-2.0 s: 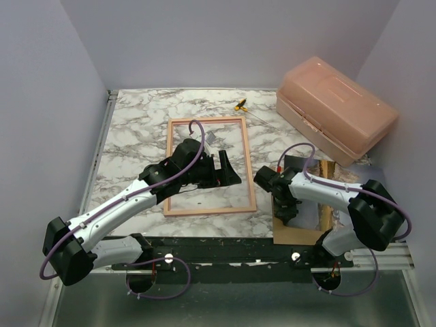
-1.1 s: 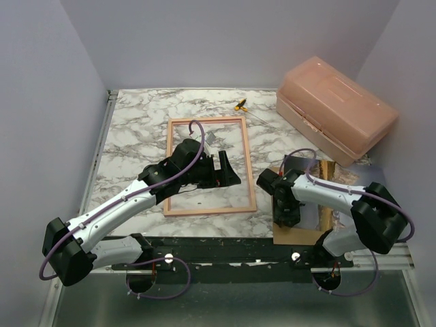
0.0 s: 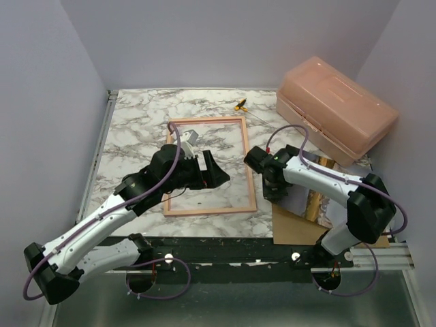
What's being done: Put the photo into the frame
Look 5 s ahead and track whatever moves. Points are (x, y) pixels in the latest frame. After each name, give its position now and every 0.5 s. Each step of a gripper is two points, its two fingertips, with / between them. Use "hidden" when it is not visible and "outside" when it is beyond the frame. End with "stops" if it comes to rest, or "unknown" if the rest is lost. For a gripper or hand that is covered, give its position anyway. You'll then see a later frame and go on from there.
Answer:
photo print with white back: (328, 195) (326, 194) (326, 194) (326, 194) (324, 194) (309, 191) (308, 191) (307, 191) (306, 190) stops
robot's left gripper: (209, 177)/(228, 176) (185, 176)/(206, 173) (192, 197)/(211, 195) (203, 203)/(221, 202) (202, 203)/(221, 203) (197, 204)/(216, 202) (192, 205)/(211, 202) (225, 199)/(240, 197) (245, 204)/(256, 203) (251, 197)/(257, 196) (248, 186)/(249, 186)
robot's right gripper: (274, 200)/(274, 200) (232, 193)/(234, 192) (254, 197)/(274, 197) (266, 203)/(280, 202) (270, 201)/(270, 201) (238, 181)/(238, 181) (218, 194)/(229, 192) (258, 169)/(272, 175) (269, 169)/(282, 176) (273, 171)/(286, 178) (273, 171)/(287, 178)

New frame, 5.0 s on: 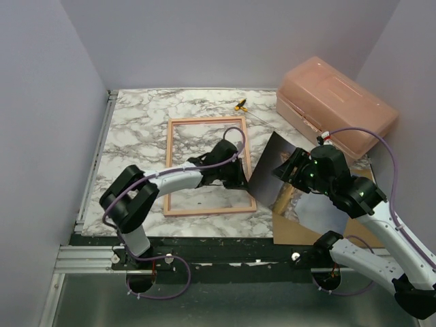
photo print with white back: (304, 188) (221, 139) (168, 116) (188, 178) (206, 176) (208, 176) (208, 176) (208, 176) (217, 174) (226, 173) (227, 173)
robot's left gripper: (249, 187)/(249, 187) (195, 130)/(196, 130) (185, 122)/(185, 122) (230, 157)/(230, 157) (248, 147)/(267, 148) (211, 171)/(229, 170) (196, 201)/(212, 198) (195, 205)/(211, 201) (195, 206)/(211, 203) stops
robot's right gripper: (274, 171)/(287, 178) (268, 168)/(286, 178) (261, 169)/(280, 179) (262, 181)/(281, 190) (264, 189)/(282, 199) (251, 191)/(266, 201) (253, 185)/(264, 197) (256, 176)/(261, 184) (257, 170)/(257, 170) (276, 154)/(285, 166) (271, 175)/(277, 186)

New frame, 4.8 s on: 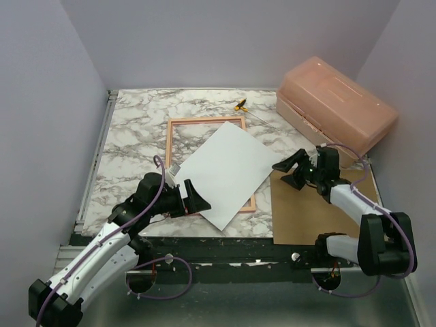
photo print with white back: (227, 173) (227, 173) (227, 173) (226, 172) (247, 158) (268, 144) (291, 142) (296, 142) (296, 142) (297, 142) (304, 138)
wooden picture frame: (208, 165) (208, 165) (208, 165) (208, 165) (208, 165) (208, 165) (208, 165) (208, 165) (209, 165) (209, 166) (213, 173)
robot's left gripper: (194, 209)/(210, 205) (194, 208)/(210, 204) (194, 208)/(210, 204) (195, 207)/(210, 203) (191, 203)/(209, 200) (198, 199)/(213, 197) (220, 207)/(227, 208) (227, 207)/(234, 208) (218, 202)/(232, 204) (230, 205)/(238, 207) (236, 217)/(242, 219)
robot's right gripper: (274, 166)/(281, 177) (264, 183)/(268, 192) (257, 184)/(260, 191) (255, 180)/(255, 180) (258, 161)/(258, 161) (286, 128)/(286, 128) (305, 128)/(305, 128) (307, 131)/(307, 131) stops

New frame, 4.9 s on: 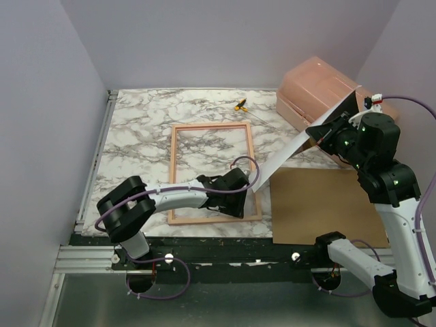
photo print with white back: (305, 138) (300, 138) (264, 138) (229, 139) (212, 133) (213, 150) (215, 168) (215, 174) stops
robot's left gripper: (237, 215)/(242, 216) (234, 219)/(247, 222) (215, 181)/(227, 180) (164, 158)/(180, 165) (152, 159)/(171, 168) (169, 165)/(187, 171) (173, 167)/(190, 172) (174, 168)/(191, 173) (175, 168)/(193, 173) stops
robot's right gripper: (309, 129)/(309, 129) (303, 131)/(303, 131) (282, 123)/(283, 123) (256, 105)/(256, 105) (218, 123)/(218, 123) (239, 157)/(239, 157) (249, 169)/(249, 169) (248, 163)/(248, 163) (245, 161)/(245, 161) (240, 159)/(248, 162) (247, 153)/(265, 157)

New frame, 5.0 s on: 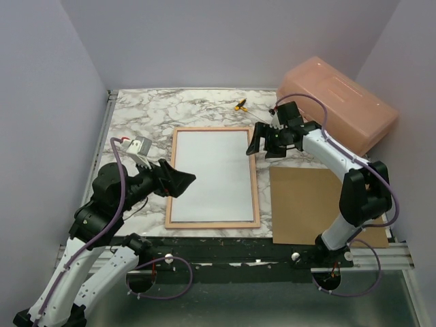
photo print with white back: (213, 175) (213, 175) (207, 172) (200, 163) stops
wooden picture frame: (213, 176) (213, 176) (207, 172) (200, 165) stops
robot's left gripper: (178, 171)/(195, 175) (185, 178)/(201, 179) (187, 179)/(203, 179) (189, 180)/(205, 180) (203, 189)/(218, 186) (244, 201)/(256, 200) (267, 228)/(279, 227) (272, 246)/(283, 245) (271, 248)/(282, 245) (278, 241)/(288, 239) (279, 234)/(289, 233)
robot's right gripper: (248, 153)/(265, 157) (249, 180)/(263, 183) (246, 182)/(250, 183) (236, 174)/(243, 176) (246, 165)/(261, 170) (276, 155)/(289, 161) (285, 154)/(299, 160) (287, 154)/(300, 161) (289, 154)/(302, 161) (291, 158)/(305, 164) (292, 158)/(305, 164)

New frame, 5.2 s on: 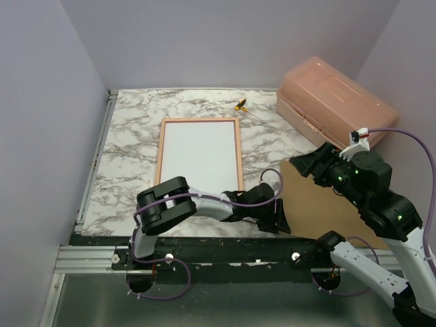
brown backing board: (334, 204) (335, 202) (323, 199) (291, 191) (265, 184) (258, 184) (251, 184) (246, 184) (239, 180) (231, 175) (231, 175)
robot's left gripper: (280, 231)/(290, 230) (283, 220)/(290, 219) (279, 217)/(279, 217) (253, 203)/(253, 203) (202, 192)/(203, 192) (177, 210)/(191, 204) (195, 196)/(210, 195) (205, 203)/(220, 203) (220, 215)/(233, 216) (234, 226)/(246, 228) (243, 212)/(255, 215)
robot's right gripper: (292, 158)/(305, 164) (292, 158)/(306, 164) (293, 158)/(306, 165) (291, 161)/(304, 167) (274, 166)/(288, 172) (257, 189)/(270, 195) (255, 222)/(267, 229) (253, 226)/(266, 235) (253, 201)/(268, 212) (252, 175)/(266, 186) (259, 188)/(270, 200)

